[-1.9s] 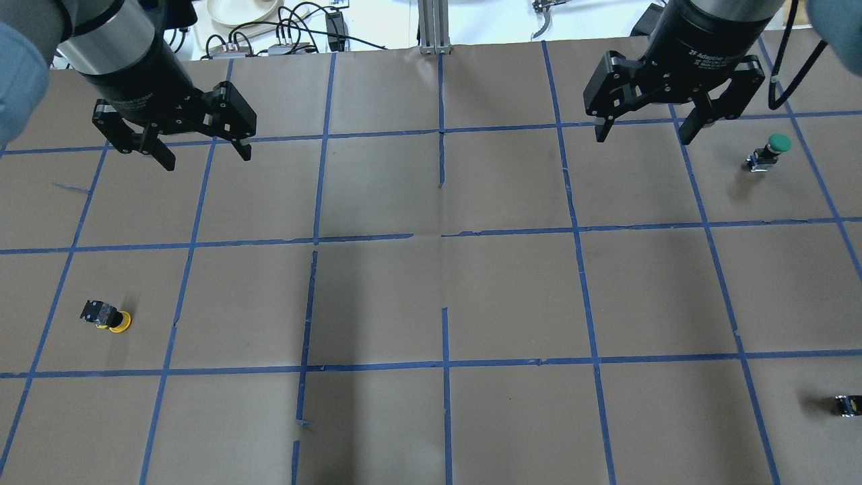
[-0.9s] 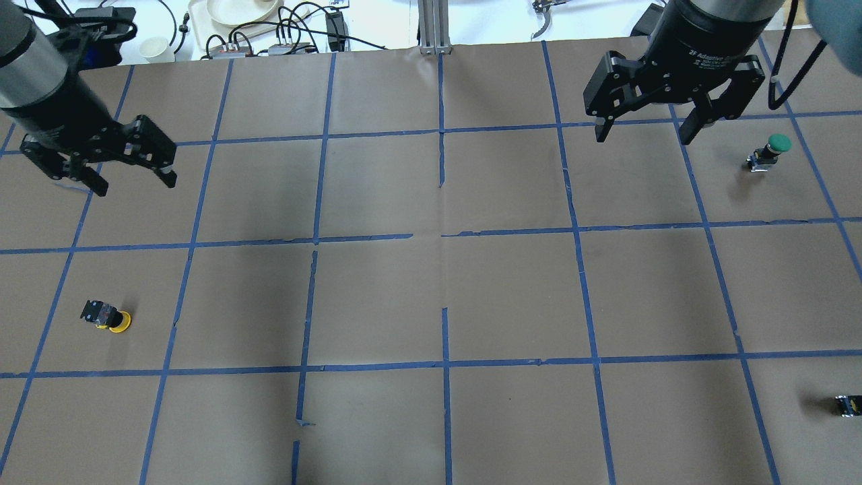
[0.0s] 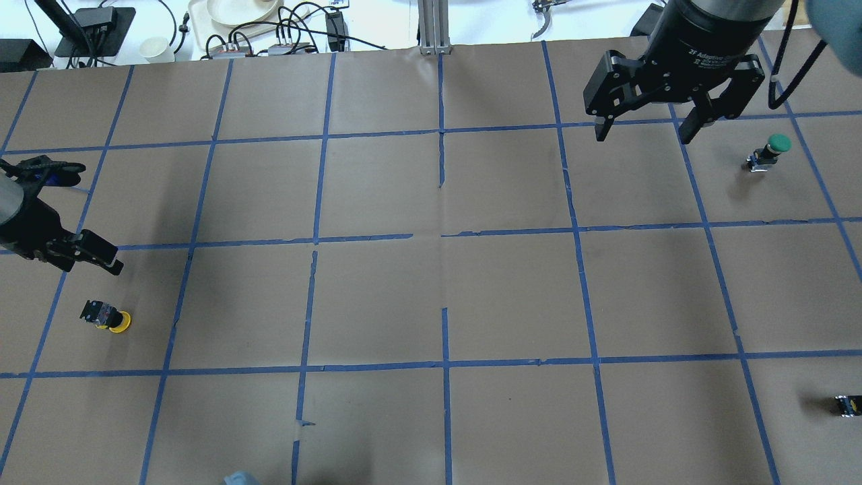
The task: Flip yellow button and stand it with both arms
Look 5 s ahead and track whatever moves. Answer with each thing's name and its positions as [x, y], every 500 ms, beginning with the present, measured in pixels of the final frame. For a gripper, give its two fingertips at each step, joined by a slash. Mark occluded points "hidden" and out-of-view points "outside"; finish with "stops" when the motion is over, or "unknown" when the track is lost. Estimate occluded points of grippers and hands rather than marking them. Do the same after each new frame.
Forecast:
yellow push button: [106, 317] [106, 317] [106, 317] [110, 313] [133, 298] [202, 272] [275, 245] [335, 219] [394, 193] [427, 185] [441, 189]
robot's left gripper: [72, 266]/[118, 269] [83, 290]/[123, 302] [83, 300]/[122, 311] [93, 309]/[116, 315] [111, 290]/[126, 293] [182, 270]/[195, 271] [277, 241]/[285, 239] [347, 226]/[349, 220] [399, 207]/[396, 199] [426, 195]/[419, 186] [448, 207]/[441, 198]
robot's right gripper: [601, 135]/[678, 138] [601, 135]/[678, 138] [601, 135]/[678, 138] [603, 135]/[679, 138] [603, 134]/[680, 138] [610, 124]/[683, 138] [635, 111]/[692, 157] [614, 61]/[646, 140] [576, 72]/[597, 161] [517, 117]/[541, 197] [463, 125]/[491, 199]

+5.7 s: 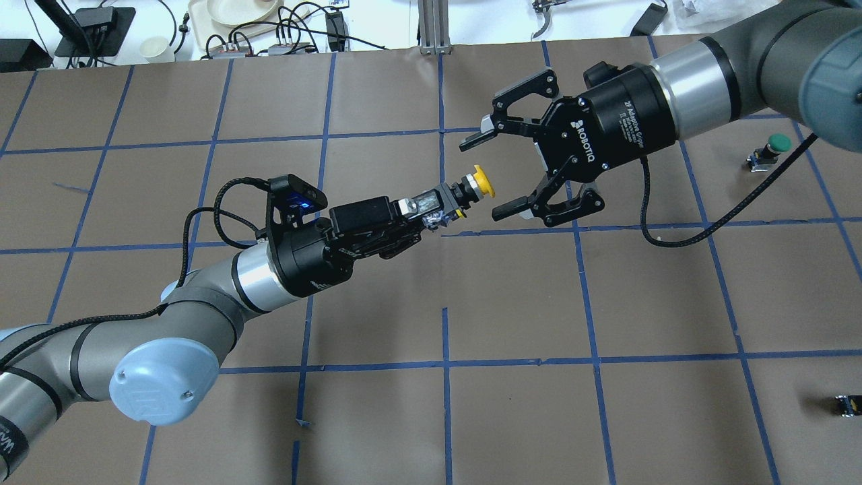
yellow push button: [459, 195] [459, 195] [459, 195] [459, 195] [460, 194] [518, 212] [618, 230] [704, 239] [773, 246] [842, 253] [833, 252]
robot's left gripper: [450, 206]/[443, 198] [450, 204]/[442, 195] [449, 203]/[442, 194] [449, 203]/[442, 194] [448, 206]/[434, 190] [424, 180]/[401, 145] [374, 170]/[365, 124] [335, 210]/[355, 173] [248, 222]/[293, 203] [211, 223]/[269, 216] [197, 188]/[260, 184]
robot's right gripper: [460, 150]/[490, 213] [462, 158]/[487, 210] [462, 161]/[485, 208] [464, 168]/[479, 201] [465, 164]/[480, 197] [515, 185]/[535, 210] [607, 209]/[633, 219] [739, 230]/[768, 238] [818, 239]/[848, 253] [843, 233]/outside [845, 228]/outside

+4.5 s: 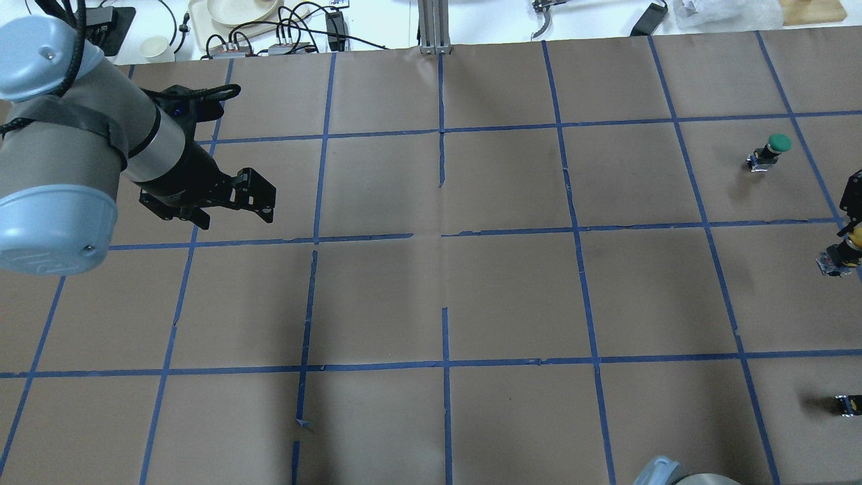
yellow push button: [842, 253] [833, 252] [824, 251] [814, 258] [823, 270] [824, 271] [821, 265] stops
robot's left gripper: [211, 223]/[269, 216] [197, 188]/[260, 184] [198, 184]/[261, 179] [194, 179]/[258, 170] [195, 179]/[259, 170] [196, 180]/[260, 170] [197, 179]/[261, 169] [200, 178]/[263, 168] [200, 178]/[263, 167] [200, 176]/[263, 165] [199, 167]/[262, 156]
robot's right gripper: [843, 233]/outside [845, 228]/outside [834, 232]/[845, 253] [815, 239]/[821, 259] [826, 252]/[830, 271] [833, 252]/[831, 271] [828, 239]/[825, 261] [828, 229]/[826, 258] [840, 185]/[843, 234] [844, 150]/outside [813, 106]/outside

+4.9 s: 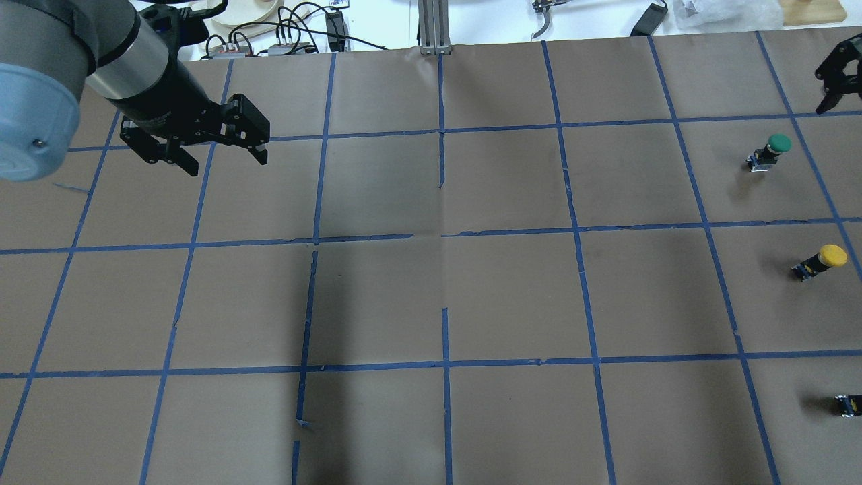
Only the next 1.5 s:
robot's right gripper: [826, 111]/outside [696, 90]/[763, 123] [588, 97]/[655, 111] [592, 85]/[665, 84]

